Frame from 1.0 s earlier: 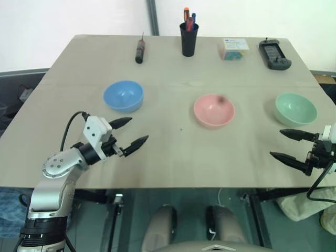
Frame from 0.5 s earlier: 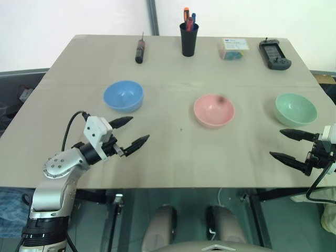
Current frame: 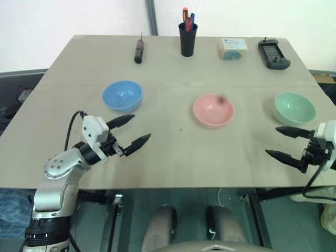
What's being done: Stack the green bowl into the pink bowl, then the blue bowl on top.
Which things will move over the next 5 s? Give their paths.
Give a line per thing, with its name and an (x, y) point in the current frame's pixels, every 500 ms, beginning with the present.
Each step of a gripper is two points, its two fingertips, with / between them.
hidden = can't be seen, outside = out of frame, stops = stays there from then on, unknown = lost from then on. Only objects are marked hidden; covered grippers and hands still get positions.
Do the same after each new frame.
pink bowl: (214, 111) (214, 111) (213, 111) (207, 113) (201, 114) (199, 118) (199, 121) stops
green bowl: (296, 109) (296, 109) (296, 109) (296, 109) (296, 109) (296, 109) (296, 109) (296, 109) (300, 108) (297, 102) (246, 92)
left gripper: (135, 115)/(151, 133) (133, 108)/(150, 126) (131, 105)/(149, 122) (131, 105)/(149, 123) (131, 105)/(149, 124) (140, 103)/(156, 123) (154, 101)/(169, 122) (173, 98)/(185, 121) (190, 98)/(200, 122) (185, 98)/(196, 121) (163, 102)/(175, 123)
right gripper: (275, 128)/(265, 150) (242, 118)/(236, 140) (217, 114)/(214, 135) (209, 121)/(206, 136) (201, 128)/(198, 137) (217, 122)/(212, 134) (251, 107)/(241, 124) (279, 103)/(267, 120) (293, 110)/(283, 122) (281, 110)/(275, 115) (241, 105)/(234, 112)

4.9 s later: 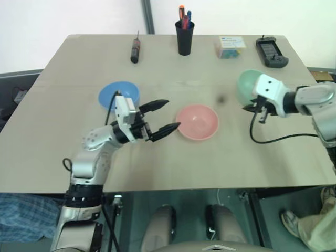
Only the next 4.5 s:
green bowl: (256, 88) (206, 105) (197, 121) (199, 121) stops
blue bowl: (122, 96) (122, 96) (122, 96) (122, 95) (122, 95) (120, 93) (139, 78) (184, 80) (204, 110) (202, 115)
left gripper: (169, 101)/(181, 122) (138, 105)/(151, 125) (134, 103)/(149, 123) (133, 102)/(147, 119) (132, 101)/(145, 115) (133, 101)/(143, 110) (151, 88)/(158, 94) (186, 95)/(190, 102) (205, 109)/(199, 127) (190, 99)/(191, 123)
right gripper: (250, 101)/(242, 108) (206, 122)/(202, 129) (192, 110)/(192, 139) (208, 99)/(204, 128) (224, 87)/(217, 117) (238, 76)/(228, 106) (242, 72)/(230, 102) (242, 72)/(230, 102) (243, 74)/(231, 104) (247, 92)/(236, 118)

